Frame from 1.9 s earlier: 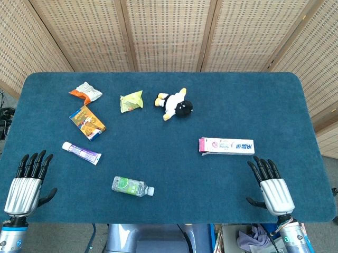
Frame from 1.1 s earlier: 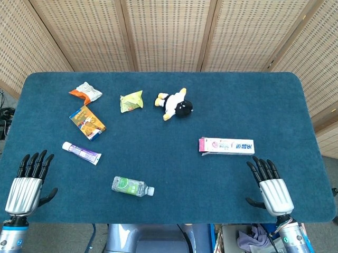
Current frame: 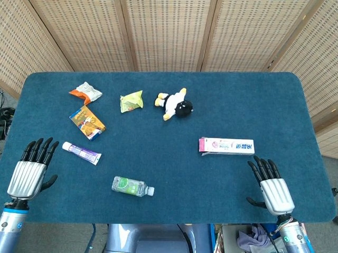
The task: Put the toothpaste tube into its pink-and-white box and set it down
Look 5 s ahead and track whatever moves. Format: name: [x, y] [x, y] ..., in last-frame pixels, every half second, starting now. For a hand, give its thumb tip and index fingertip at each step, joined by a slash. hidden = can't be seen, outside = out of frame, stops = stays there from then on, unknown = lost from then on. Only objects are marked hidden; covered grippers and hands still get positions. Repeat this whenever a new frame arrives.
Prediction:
purple toothpaste tube: [82, 153] [82, 153] [82, 153] [82, 153] [82, 153] [82, 153] [83, 153] [80, 145] [73, 139] [75, 139] [77, 140]
left robot hand: [57, 176]/[58, 142] [53, 161]/[61, 138] [55, 157]/[62, 137] [62, 156]/[71, 137] [68, 156]/[77, 137] [72, 155]/[80, 139] [73, 155]/[79, 143] [68, 150]/[76, 133] [61, 145]/[67, 126] [64, 145]/[68, 126] [65, 147]/[70, 128]
right robot hand: [247, 198]/[248, 161] [246, 198]/[248, 162] [247, 198]/[249, 161] [248, 197]/[250, 161] [250, 196]/[252, 160] [249, 196]/[252, 159] [249, 196]/[252, 159] [248, 196]/[250, 160] [242, 189]/[242, 153] [225, 167]/[222, 132] [228, 160]/[225, 126]

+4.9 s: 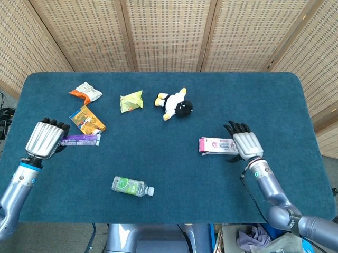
purple toothpaste tube: [77, 140] [79, 141] [80, 142] [79, 142] [80, 140] [89, 141] [106, 146] [121, 150] [130, 151] [135, 154] [139, 155]
pink-and-white toothpaste box: [227, 146] [227, 146] [226, 147] [222, 148] [214, 146] [205, 152] [199, 157] [193, 157] [188, 157] [185, 157] [185, 158]
left robot hand: [65, 147]/[69, 128] [67, 147]/[72, 129] [69, 148]/[74, 130] [68, 148]/[73, 130] [69, 147]/[73, 128] [78, 147]/[80, 129] [94, 152]/[97, 134] [109, 156]/[112, 137] [119, 157]/[121, 138] [124, 160]/[126, 141] [129, 162]/[130, 142]
right robot hand: [227, 160]/[224, 125] [231, 160]/[230, 130] [231, 160]/[232, 135] [225, 158]/[228, 138] [215, 157]/[218, 137] [206, 164]/[209, 142] [200, 169]/[203, 146] [195, 169]/[197, 146] [189, 170]/[191, 147] stops

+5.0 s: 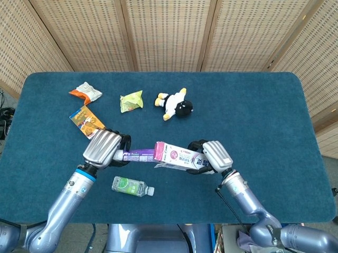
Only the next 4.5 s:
purple toothpaste tube: [139, 155] [145, 157] [154, 159] [160, 161] hidden hidden hidden hidden hidden hidden
pink-and-white toothpaste box: [185, 158] [182, 160] [178, 162] [177, 161] [180, 157] [200, 148] [223, 148] [232, 161] [234, 170] [230, 173]
left robot hand: [129, 162]/[130, 142] [135, 164]/[137, 144] [143, 166]/[145, 145] [148, 165]/[155, 142] [144, 161]/[158, 136] [134, 156]/[146, 129] [120, 158]/[131, 131] [109, 167]/[119, 141] [105, 170]/[114, 144] [103, 171]/[111, 144]
right robot hand: [186, 171]/[189, 147] [184, 172]/[186, 149] [182, 174]/[183, 150] [181, 173]/[183, 149] [184, 168]/[187, 145] [201, 160]/[207, 140] [221, 161]/[230, 142] [232, 172]/[240, 154] [235, 181]/[242, 163] [233, 183]/[238, 161]

